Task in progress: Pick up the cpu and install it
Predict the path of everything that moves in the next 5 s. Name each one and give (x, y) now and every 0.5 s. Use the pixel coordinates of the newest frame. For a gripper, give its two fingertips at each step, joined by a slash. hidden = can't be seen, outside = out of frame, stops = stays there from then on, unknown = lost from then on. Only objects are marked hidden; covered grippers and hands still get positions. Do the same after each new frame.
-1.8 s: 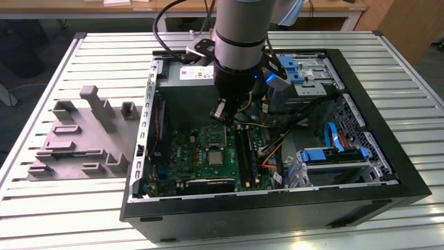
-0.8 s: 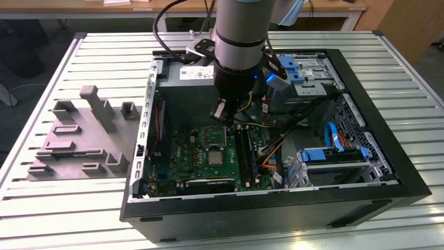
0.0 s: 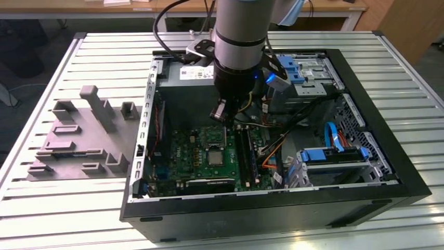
metal CPU socket load plate: (214, 137) (214, 137) (214, 138) (214, 138) (214, 139) (214, 140) (214, 150) (215, 157) stops
gripper: (231, 128)/(231, 128) (231, 129)/(231, 129) (231, 130)/(231, 131) (231, 132)/(231, 132) (231, 133)/(231, 133) (232, 135)/(232, 135) (232, 136)/(232, 137) (231, 139)/(231, 139) (229, 141)/(229, 142) stops

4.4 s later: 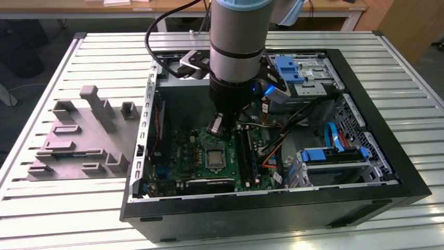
gripper: (229, 142)/(229, 142) (229, 142)/(229, 142) (229, 142)/(229, 142) (229, 140)/(229, 141) (229, 140)/(229, 140) (231, 138)/(231, 138) (233, 134)/(233, 134) (236, 130)/(236, 130) stops

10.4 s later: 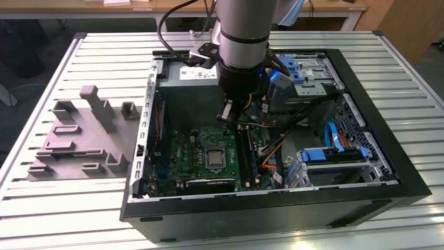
gripper: (235, 131)/(235, 131) (235, 133)/(235, 133) (235, 135)/(235, 135) (235, 135)/(235, 135) (235, 138)/(235, 138) (235, 139)/(235, 139) (235, 139)/(235, 139) (235, 139)/(235, 139) (235, 139)/(235, 139) (235, 141)/(235, 141) (235, 143)/(235, 143)

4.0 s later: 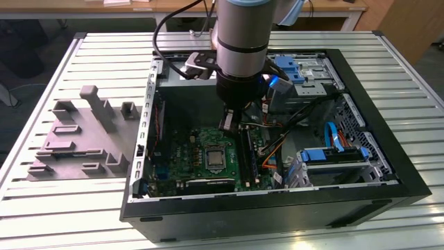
gripper: (235, 139)/(235, 139) (235, 141)/(235, 141) (235, 143)/(235, 143) (234, 144)/(234, 144) (234, 145)/(234, 145) (234, 147)/(234, 148) (234, 149)/(234, 150) (234, 152)/(234, 152) stops

